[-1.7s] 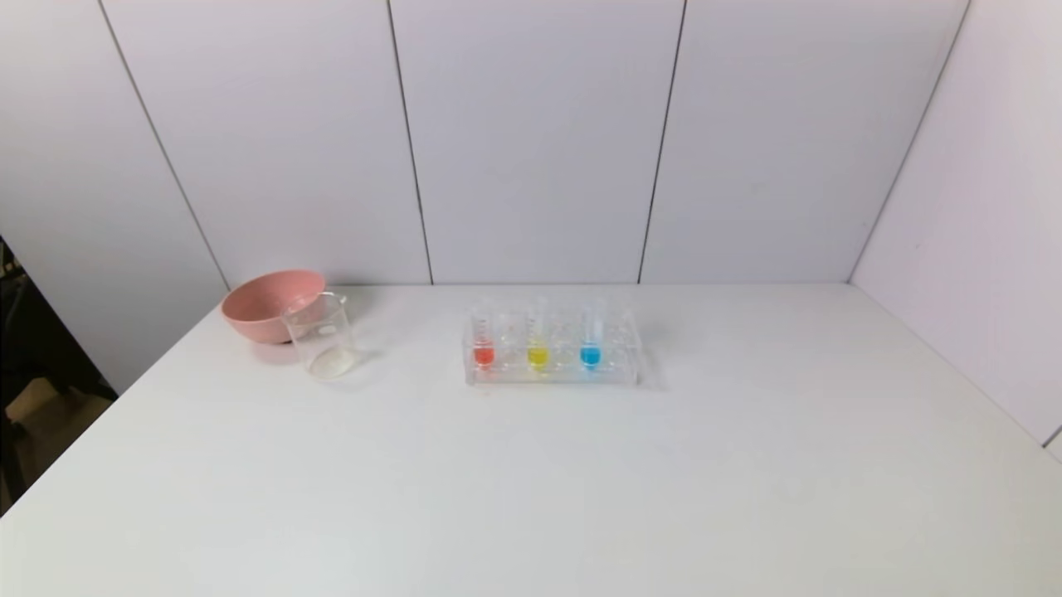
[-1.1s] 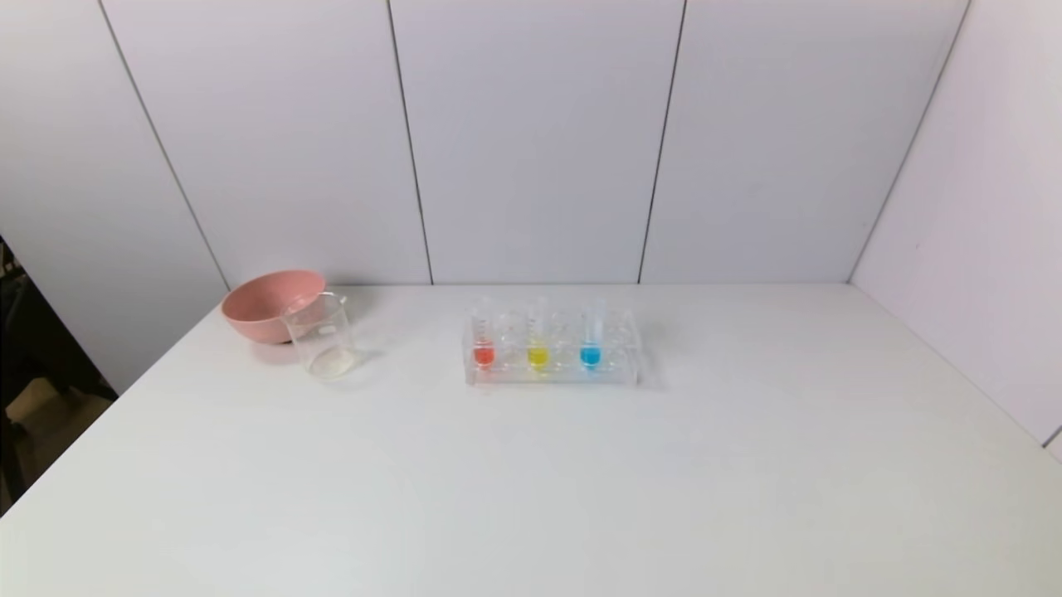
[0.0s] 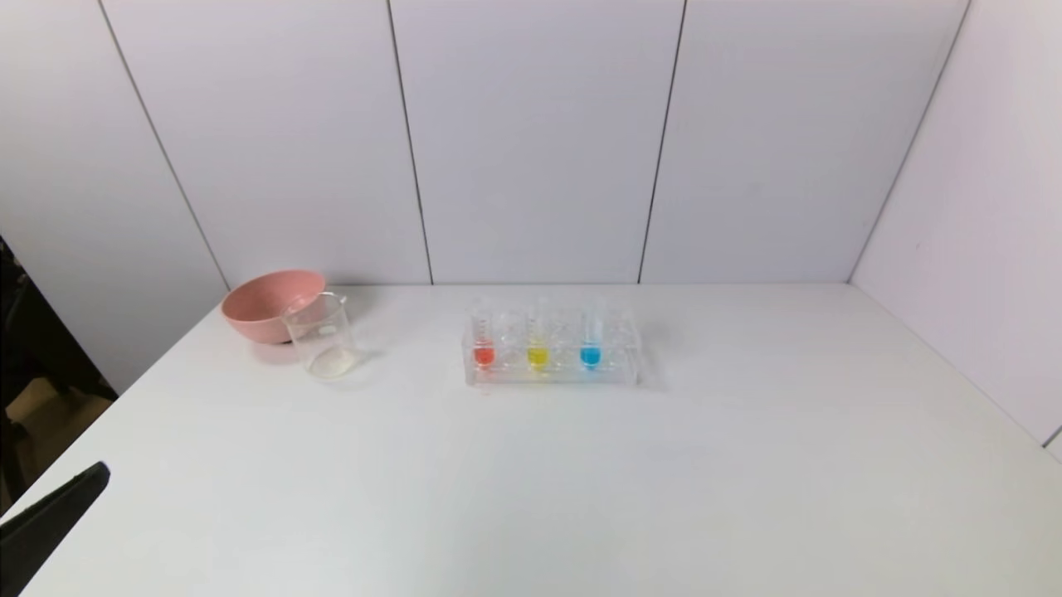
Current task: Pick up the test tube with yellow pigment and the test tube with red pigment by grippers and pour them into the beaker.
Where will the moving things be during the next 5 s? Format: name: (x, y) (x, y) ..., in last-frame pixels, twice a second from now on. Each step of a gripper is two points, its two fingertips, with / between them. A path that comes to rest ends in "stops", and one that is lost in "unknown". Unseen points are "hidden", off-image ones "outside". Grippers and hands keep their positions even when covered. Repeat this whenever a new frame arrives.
robot's left gripper: outside/(108, 452) (179, 352)/(264, 362) (315, 334)/(389, 350) (380, 337)/(448, 352) (403, 326)/(471, 341) (432, 336)/(501, 355) (451, 344)/(521, 361) (461, 353)/(532, 364) (459, 333)/(530, 336) (460, 319)/(528, 320) (443, 322)/(510, 322)

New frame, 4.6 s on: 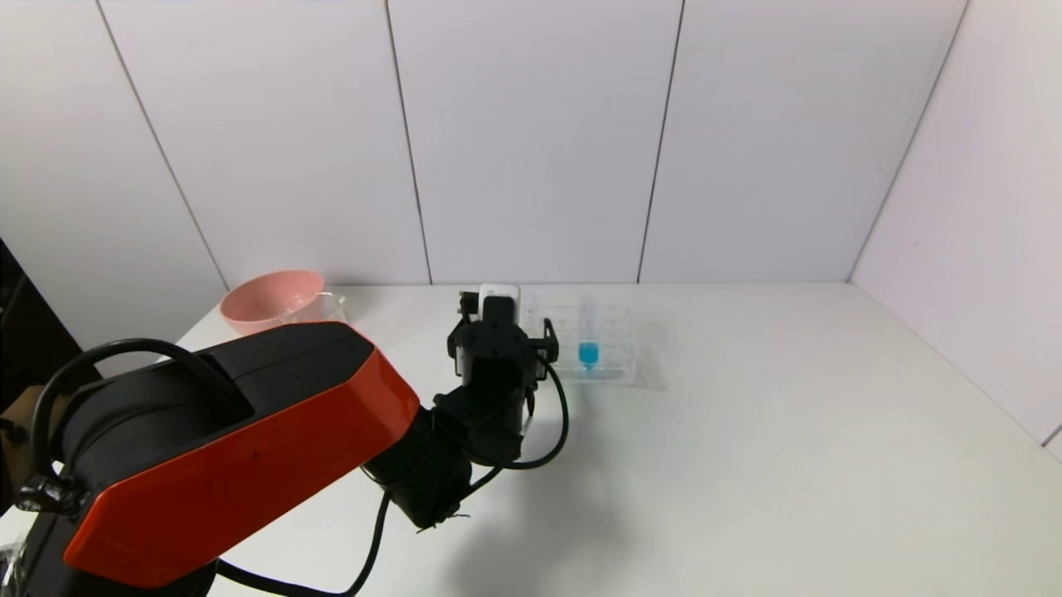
test tube with red pigment: hidden hidden hidden (477, 339) (478, 338) (479, 338) (480, 338) (480, 338) (476, 320) (472, 300) (418, 299)
robot's left gripper: (455, 318)/(523, 319) (444, 322)/(510, 322) (441, 316)/(506, 321) (423, 323)/(490, 329) (423, 316)/(491, 321) (432, 309)/(499, 314) (444, 313)/(500, 317) (469, 314)/(486, 316) (478, 301)/(495, 302) (473, 265)/(491, 266) (419, 271)/(438, 275)

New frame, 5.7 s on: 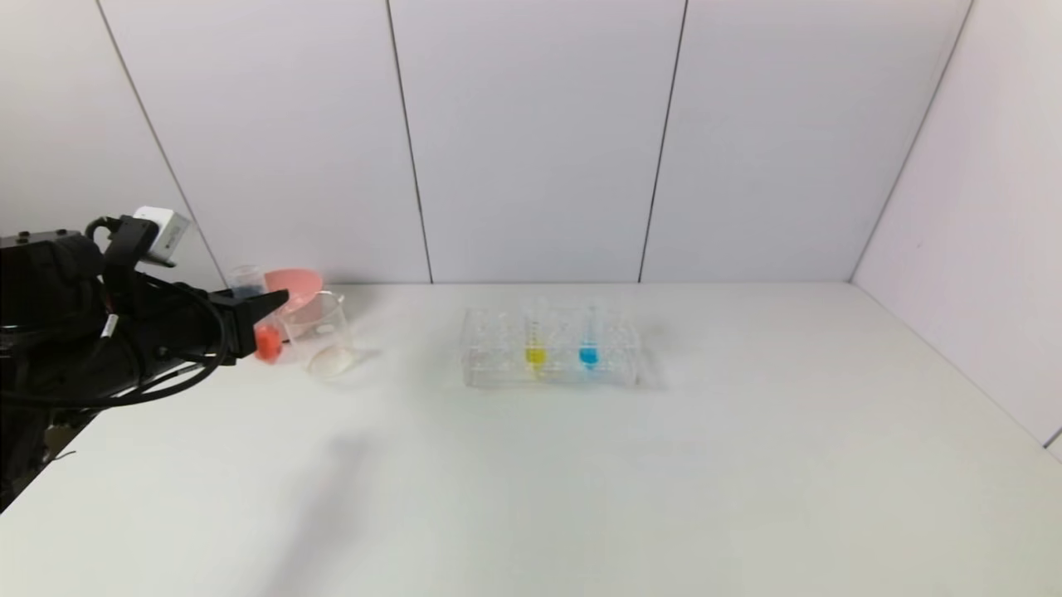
test tube with red pigment: (259, 313) (234, 304) (234, 298) (253, 303) (245, 305) (232, 302) (226, 304) (227, 308) (234, 305) (240, 302) (237, 296)
robot's left gripper: (257, 292)/(274, 295) (236, 280)/(252, 285) (248, 279)/(262, 287) (266, 287)/(276, 298) (262, 293)/(270, 306) (250, 292)/(258, 306) (240, 295)/(246, 310) stops

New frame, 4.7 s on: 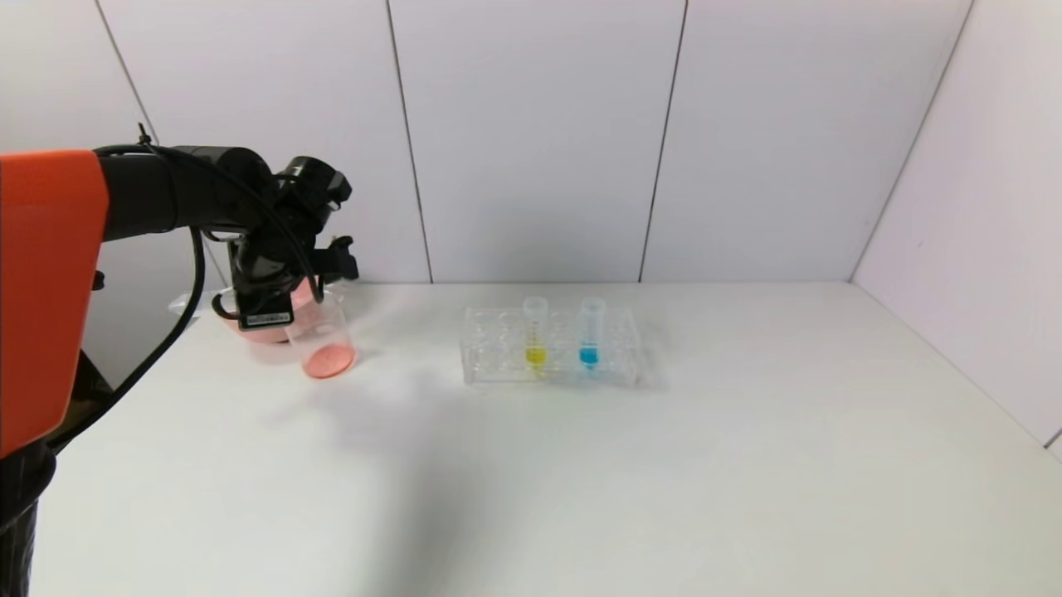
test tube with red pigment: (242, 300) (233, 292) (223, 284) (226, 279) (243, 283) hidden hidden (274, 310) (274, 310) hidden hidden
robot's left gripper: (248, 291)/(251, 308) (243, 288)/(253, 302) (227, 267)/(246, 271) (216, 265)/(237, 264) (223, 242)/(242, 239) (241, 253)/(259, 250) (232, 256)/(272, 249) (199, 235)/(273, 221) (215, 257)/(291, 251) (316, 331)/(384, 360) (409, 341)/(493, 367)

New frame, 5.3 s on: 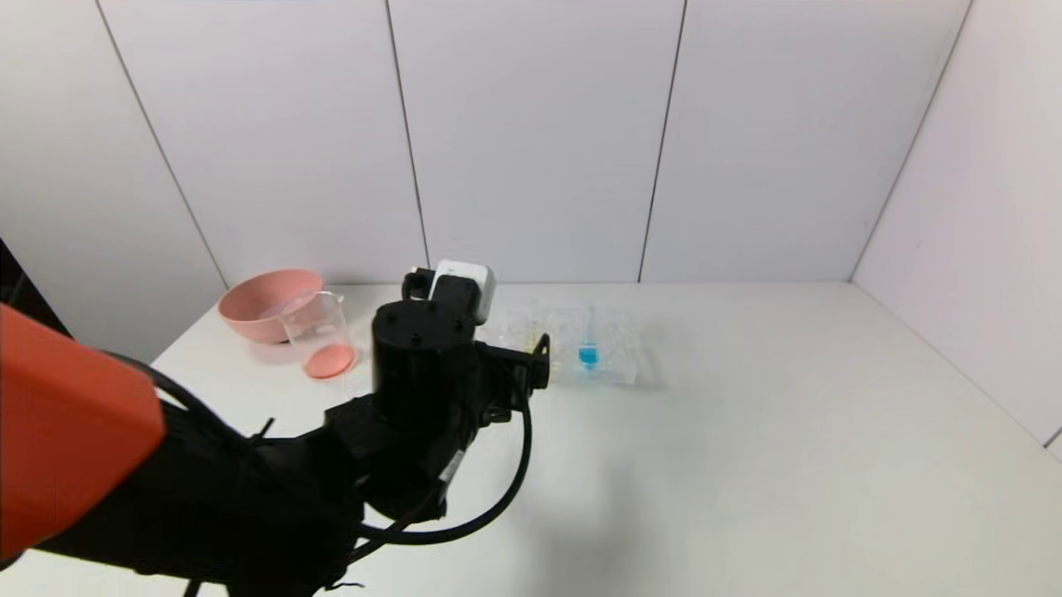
test tube with yellow pigment: (534, 337) hidden hidden hidden hidden hidden hidden hidden (362, 280) (250, 301) (220, 303)
robot's left gripper: (455, 322)/(540, 336) (496, 320)/(573, 327) (499, 310)/(571, 314) (497, 302)/(566, 305) (518, 300)/(552, 301) (526, 300)/(543, 301) (524, 259)/(543, 260) (499, 221)/(519, 223) (359, 238)/(377, 241) (249, 270)/(264, 275) (238, 267)/(251, 276)

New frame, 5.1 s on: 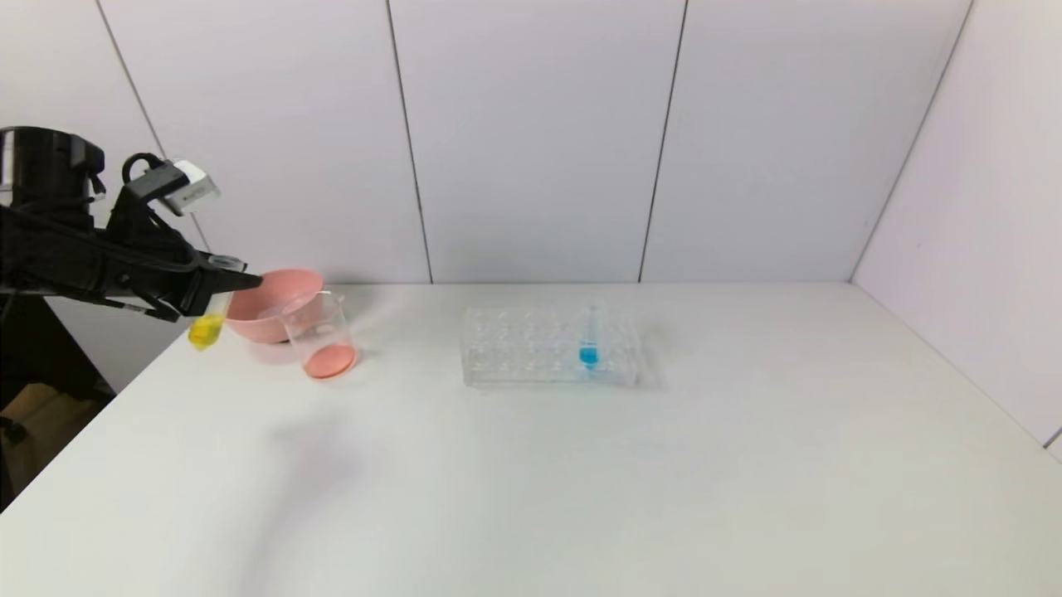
test tube with yellow pigment: (216, 303) (212, 298) (222, 290) (231, 289) (232, 289) (234, 289) (230, 288) (224, 287) (236, 281) (237, 271) (231, 258)
robot's left gripper: (238, 269)/(251, 278) (239, 264)/(250, 275) (256, 267)/(264, 280) (262, 268)/(268, 283) (264, 273)/(270, 289) (259, 276)/(264, 293) (250, 277)/(254, 294) (251, 278)/(254, 295) (257, 270)/(257, 289) (249, 263)/(254, 281) (242, 224)/(263, 230)

